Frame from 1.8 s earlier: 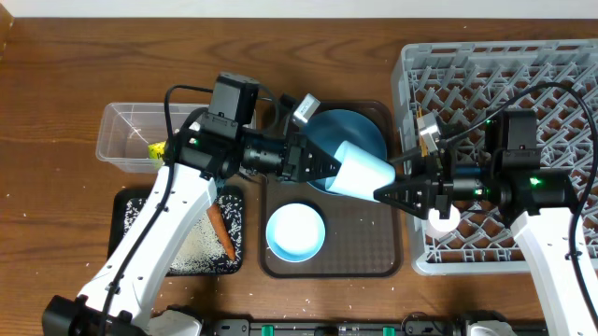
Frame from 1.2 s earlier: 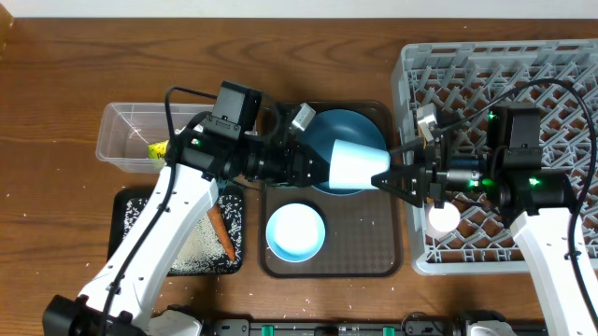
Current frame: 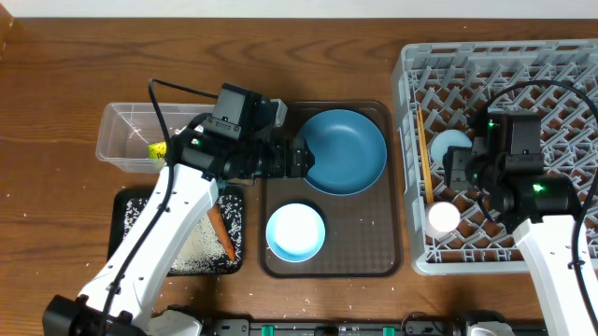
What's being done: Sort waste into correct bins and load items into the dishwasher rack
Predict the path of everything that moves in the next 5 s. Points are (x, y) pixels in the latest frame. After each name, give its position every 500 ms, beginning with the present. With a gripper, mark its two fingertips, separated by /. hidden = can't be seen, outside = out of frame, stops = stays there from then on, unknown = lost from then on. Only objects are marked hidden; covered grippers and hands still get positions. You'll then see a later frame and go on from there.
light blue cup: (453, 151) (453, 156) (453, 160) (454, 161) hidden (453, 161) (451, 162) stops
robot's right gripper: (447, 160)/(475, 161) (447, 165)/(474, 167) (443, 163)/(474, 166) (433, 162)/(475, 165) (437, 163)/(473, 165) (443, 165)/(469, 167) (454, 146)/(469, 147) (446, 148)/(477, 150) (437, 159)/(471, 160) (443, 160)/(471, 162) (435, 149)/(478, 151)

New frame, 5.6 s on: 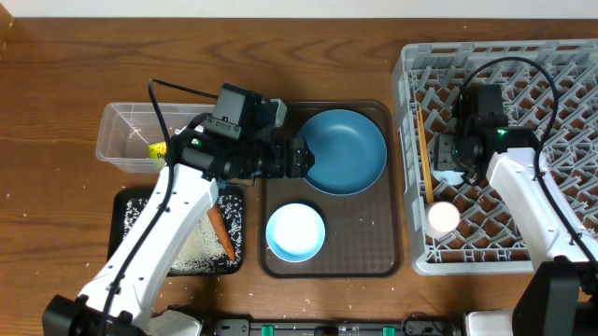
light blue cup: (449, 166) (451, 163) (462, 147) (453, 155) (445, 164) (439, 174) (440, 172) (445, 166) (449, 159) (453, 148) (445, 161)
robot's right gripper: (441, 156)/(468, 157) (444, 151)/(472, 153) (452, 145)/(482, 147) (440, 153)/(467, 155) (431, 154)/(473, 156) (433, 160)/(471, 161) (430, 165)/(470, 167) (434, 167)/(460, 169) (445, 154)/(474, 156) (445, 145)/(474, 146) (438, 156)/(467, 157)

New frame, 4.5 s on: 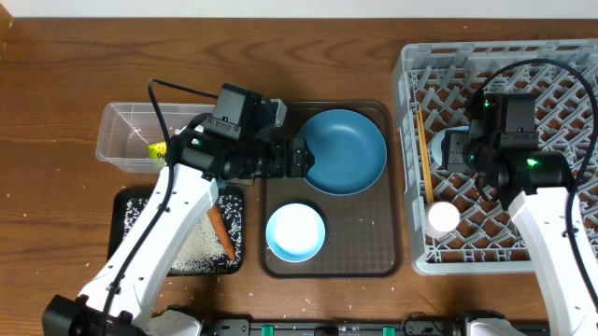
light blue cup: (453, 148) (445, 161) hidden hidden hidden (435, 161) stops
robot's left gripper: (271, 163)/(311, 159) (271, 163)/(311, 159) (271, 163)/(311, 159) (271, 163)/(311, 159) (262, 162)/(302, 157) (187, 171)/(224, 149) (180, 172)/(216, 149) stops
robot's right gripper: (445, 145)/(474, 146) (438, 156)/(467, 157) (436, 156)/(470, 156) (407, 152)/(430, 151) (360, 179)/(382, 172) (315, 209)/(337, 195) (268, 243)/(287, 225) (264, 259)/(282, 242) (268, 262)/(281, 250) (275, 257)/(283, 249) (282, 252)/(283, 251)

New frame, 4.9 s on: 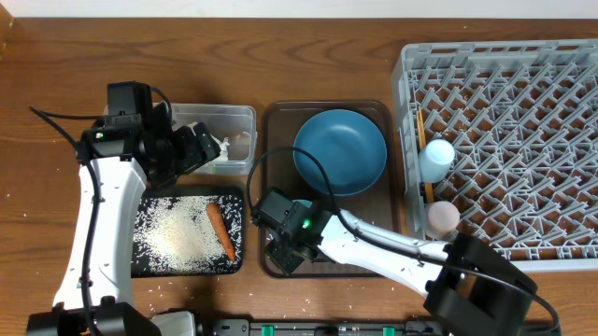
light blue bowl: (297, 229) (297, 229) (291, 220) (329, 176) (449, 89) (466, 56) (456, 61) (469, 71) (494, 73) (497, 73) (470, 66)
robot's right gripper: (281, 255)/(284, 252) (282, 249)/(282, 249) (279, 249)/(279, 249) (320, 188)/(320, 188) (445, 93)/(445, 93) (467, 53)/(467, 53) (452, 70)/(452, 70) (467, 76)/(467, 76) (503, 83)/(503, 83) (503, 85)/(503, 85) (463, 74)/(463, 74)

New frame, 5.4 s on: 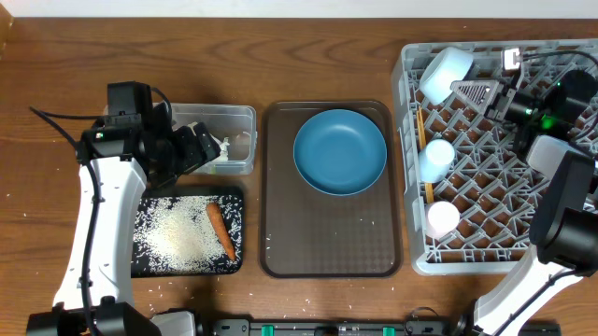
light blue bowl: (446, 76) (456, 80) (464, 87) (461, 98) (461, 98) (461, 98) (461, 98) hidden (461, 98) stops
robot's right gripper: (451, 86)/(451, 86) (475, 90)/(475, 90) (493, 94)/(492, 93) (511, 98)/(510, 99) (468, 71)/(468, 68) (456, 47)/(452, 52) (406, 35)/(403, 48) (332, 95)/(356, 93) (286, 153)/(313, 141) (298, 172)/(302, 170) (293, 169)/(293, 169)

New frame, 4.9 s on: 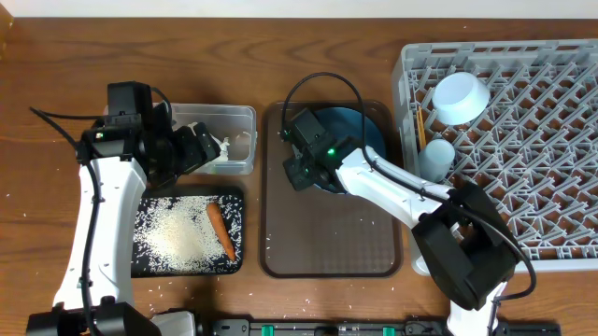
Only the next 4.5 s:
dark blue plate: (340, 150) (322, 151) (365, 130) (438, 119) (498, 147) (486, 150) (481, 150) (474, 145) (482, 145) (499, 147)
robot's right gripper: (296, 169)/(296, 169) (284, 167)/(284, 167) (342, 124)/(342, 124) (451, 106)/(451, 106) (494, 131)/(494, 131) (488, 134)/(488, 134) (478, 144)/(478, 144) (477, 139)/(477, 139) (492, 142)/(492, 142) (517, 139)/(517, 139)

